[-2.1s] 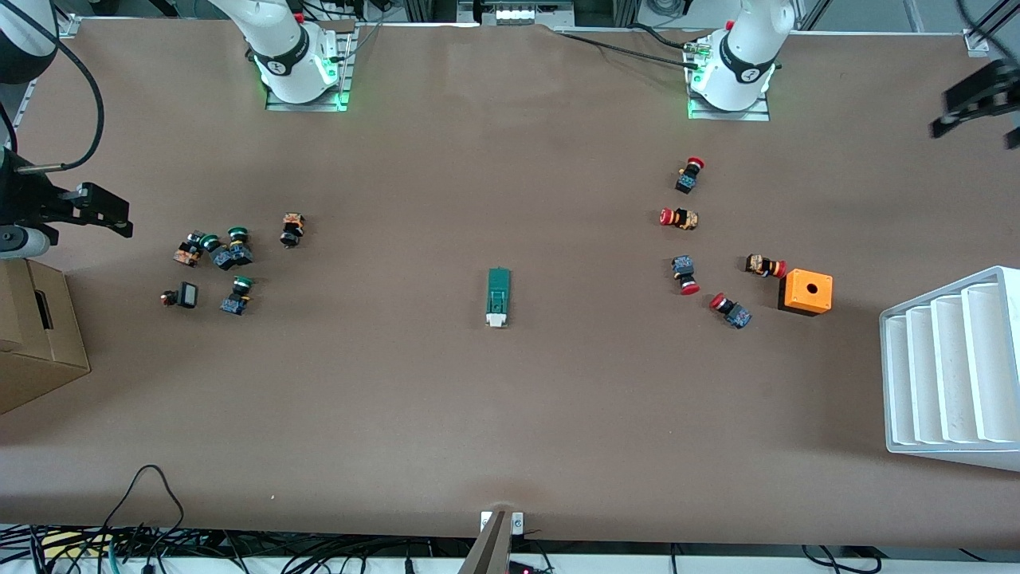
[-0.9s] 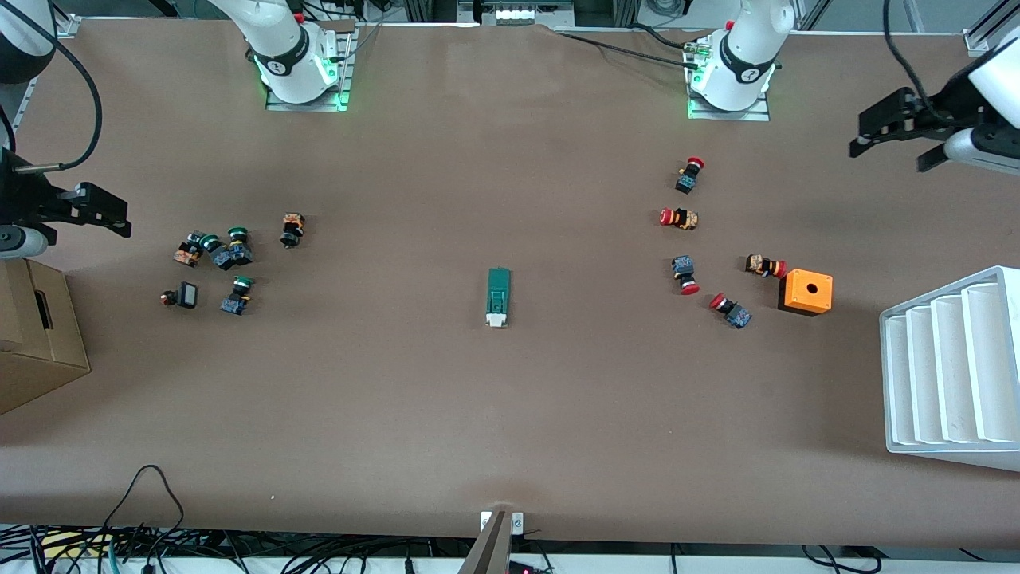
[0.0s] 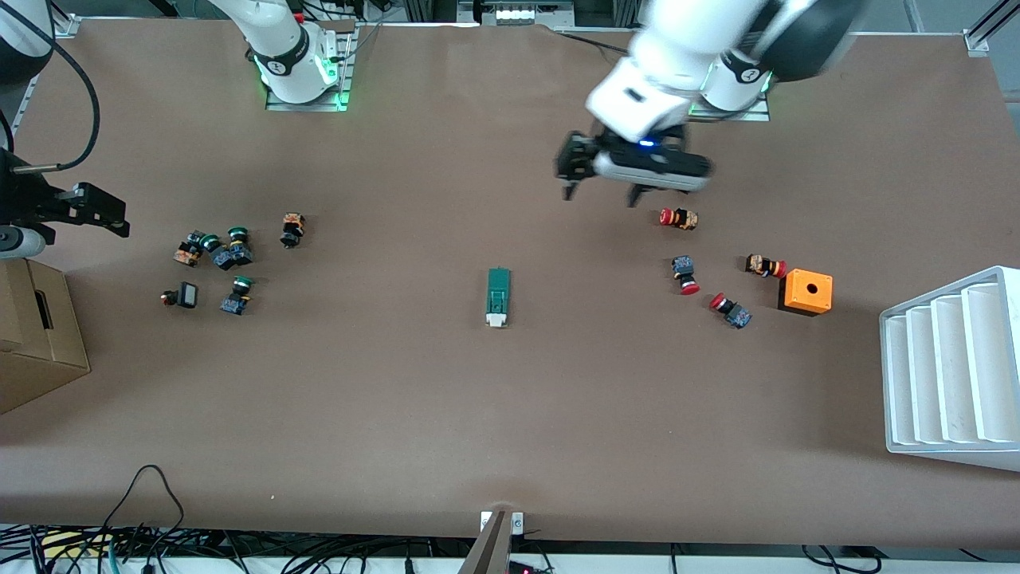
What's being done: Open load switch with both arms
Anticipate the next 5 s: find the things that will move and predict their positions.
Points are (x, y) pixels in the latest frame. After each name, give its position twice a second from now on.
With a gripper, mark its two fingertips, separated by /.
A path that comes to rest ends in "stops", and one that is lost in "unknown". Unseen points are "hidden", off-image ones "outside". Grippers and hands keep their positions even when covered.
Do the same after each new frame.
robot's left gripper: (564, 197)/(622, 204) (500, 211)/(550, 212) (482, 225)/(526, 227) (482, 238)/(524, 240) (480, 265)/(521, 265) (483, 277)/(523, 278) (477, 276)/(517, 279) (480, 281)/(520, 284) (482, 283)/(521, 286) (487, 287)/(513, 289) (487, 288)/(512, 290)
robot's right gripper: (56, 238)/(124, 232) (57, 238)/(125, 232) (57, 238)/(125, 232) (56, 238)/(124, 232) (54, 233)/(121, 230) (78, 250)/(141, 249) (160, 295)/(206, 310) (269, 319)/(300, 354) (382, 324)/(399, 368) (435, 325)/(442, 369) (474, 310)/(480, 348)

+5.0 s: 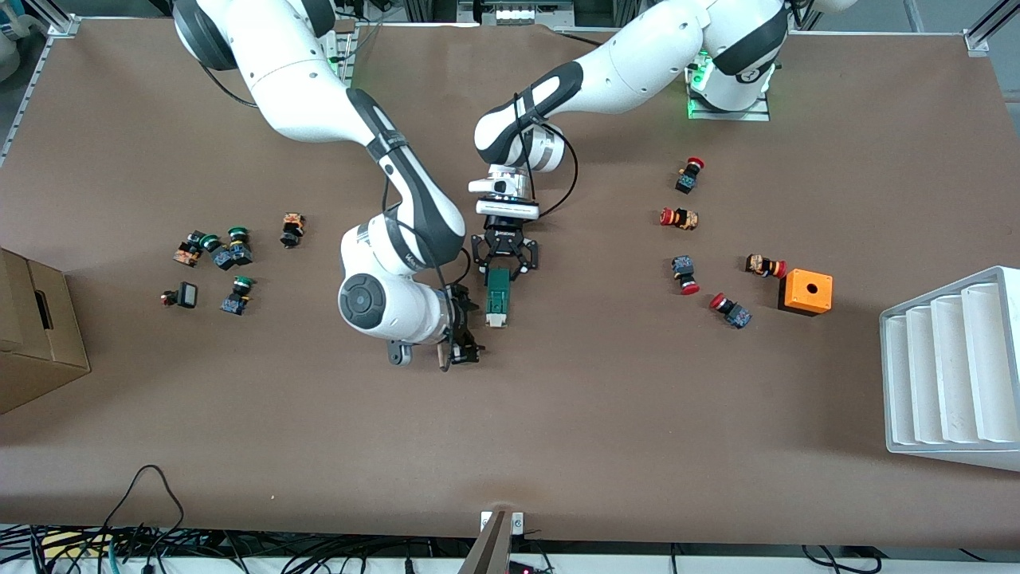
robot's right gripper: (473, 310)/(479, 349) (491, 310)/(494, 341) (493, 311)/(495, 338) (496, 311)/(497, 334) (498, 313)/(498, 329) (499, 314)/(499, 328) (501, 312)/(502, 326) (501, 309)/(501, 324) (500, 300)/(501, 315) (501, 293)/(501, 308) (500, 288)/(500, 303)

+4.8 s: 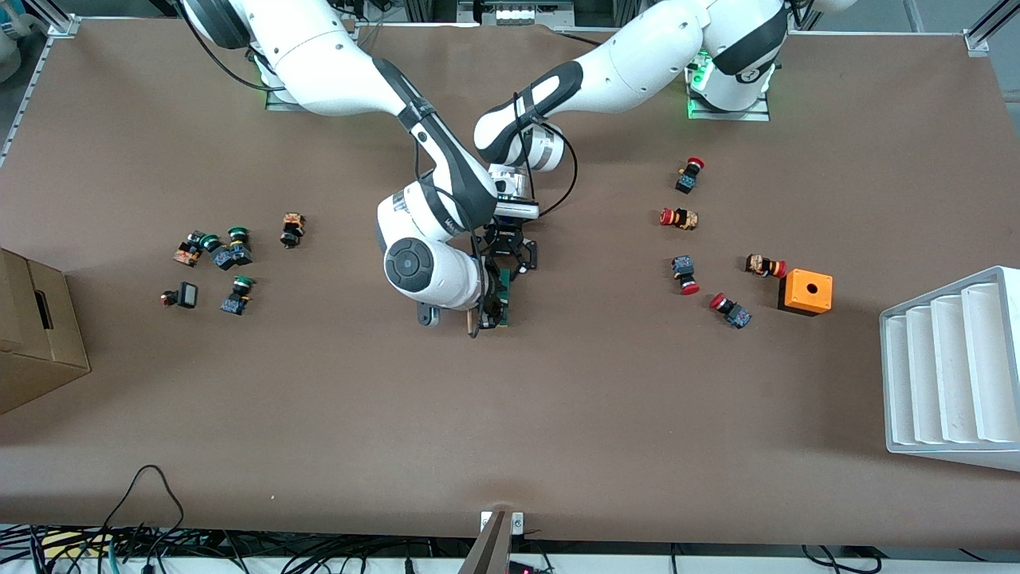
robot's right gripper: (501, 291)/(502, 306) (497, 282)/(498, 296) (497, 275)/(499, 290) (498, 271)/(500, 285) (498, 267)/(500, 281) (498, 267)/(500, 281) (498, 267)/(500, 281) (498, 266)/(500, 283) (458, 261)/(465, 307) (357, 262)/(378, 306) (226, 235)/(265, 263)

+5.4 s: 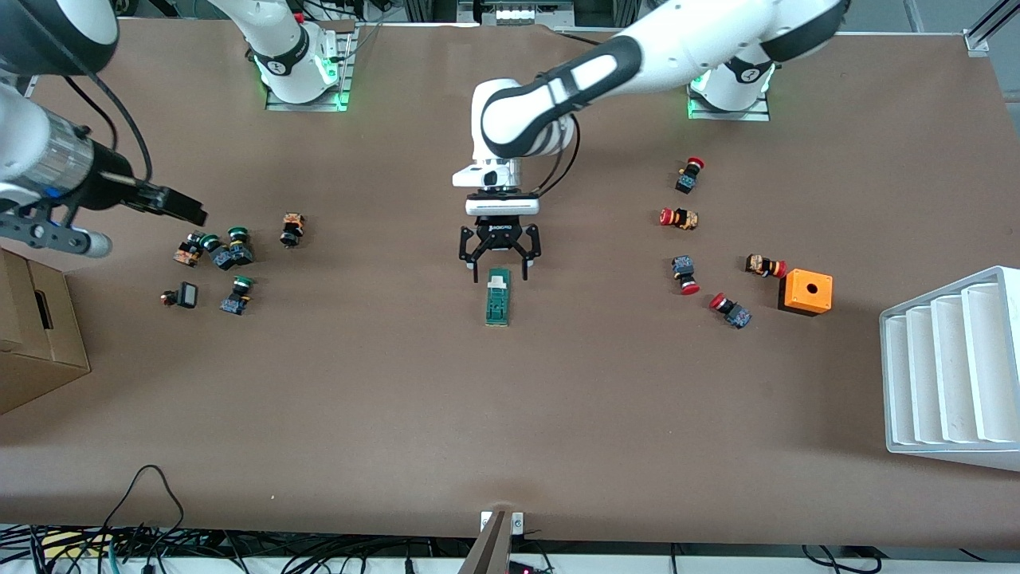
robot's left gripper: (477, 284)/(522, 282) (488, 276)/(537, 269) (520, 255)/(574, 246) (649, 233)/(715, 227) (746, 249)/(816, 245) (825, 264)/(898, 259) (886, 259)/(960, 263) (903, 230)/(981, 243) (894, 215)/(971, 230) (878, 219)/(948, 231) (881, 209)/(951, 215)
robot's right gripper: (148, 207)/(201, 220) (101, 204)/(160, 208) (102, 218)/(162, 217) (90, 231)/(152, 223) (80, 234)/(145, 223) stops

